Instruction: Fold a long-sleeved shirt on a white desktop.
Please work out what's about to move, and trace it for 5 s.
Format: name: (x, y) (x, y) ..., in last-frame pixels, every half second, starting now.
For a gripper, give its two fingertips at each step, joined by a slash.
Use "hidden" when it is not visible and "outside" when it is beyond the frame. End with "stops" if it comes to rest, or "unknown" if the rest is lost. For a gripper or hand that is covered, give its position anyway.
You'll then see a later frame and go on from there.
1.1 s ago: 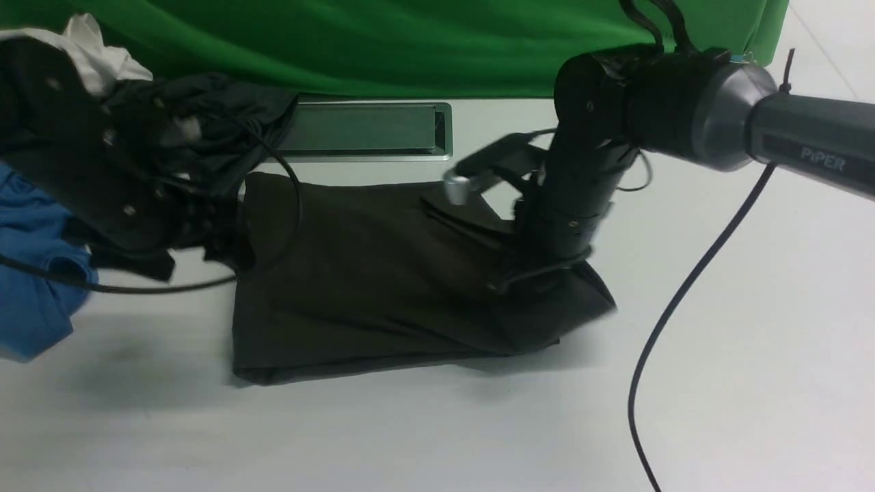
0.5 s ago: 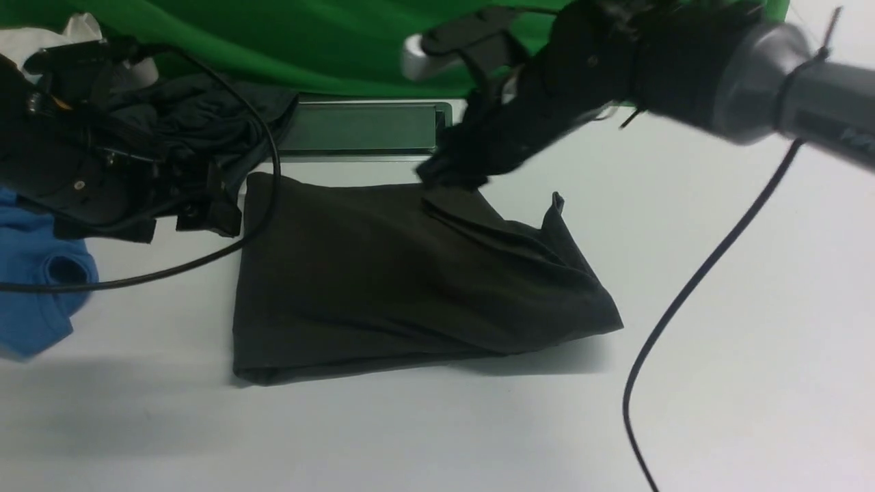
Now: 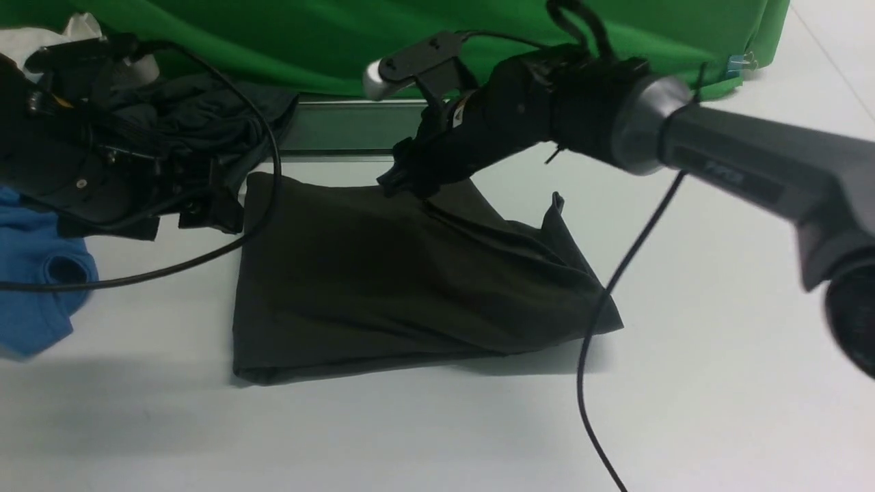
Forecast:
robot's left gripper: (158, 225)/(236, 221) (160, 230)/(236, 226) (162, 229)/(235, 225) (163, 228)/(234, 224) (164, 227)/(232, 223) (165, 226)/(232, 222) (243, 230)/(299, 220) (198, 318)/(218, 320) outside outside outside
robot's right gripper: (395, 179)/(423, 164) (430, 211)/(450, 201) (481, 179)/(482, 178) (557, 157)/(564, 155) (539, 180)/(557, 175) (552, 242)/(571, 237) outside outside outside outside outside

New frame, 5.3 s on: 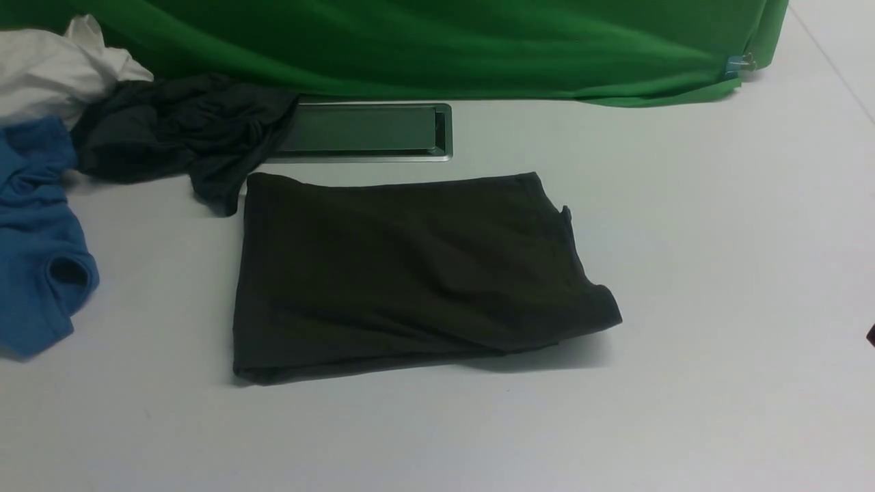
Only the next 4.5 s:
robot's left gripper: outside (71, 409)/(74, 409) (79, 429)/(82, 429) (62, 427)/(65, 427) (34, 426)/(39, 426) (34, 426)/(39, 426) (34, 426)/(39, 426) (32, 426)/(38, 426) (17, 425)/(24, 425) (13, 425)/(19, 425)

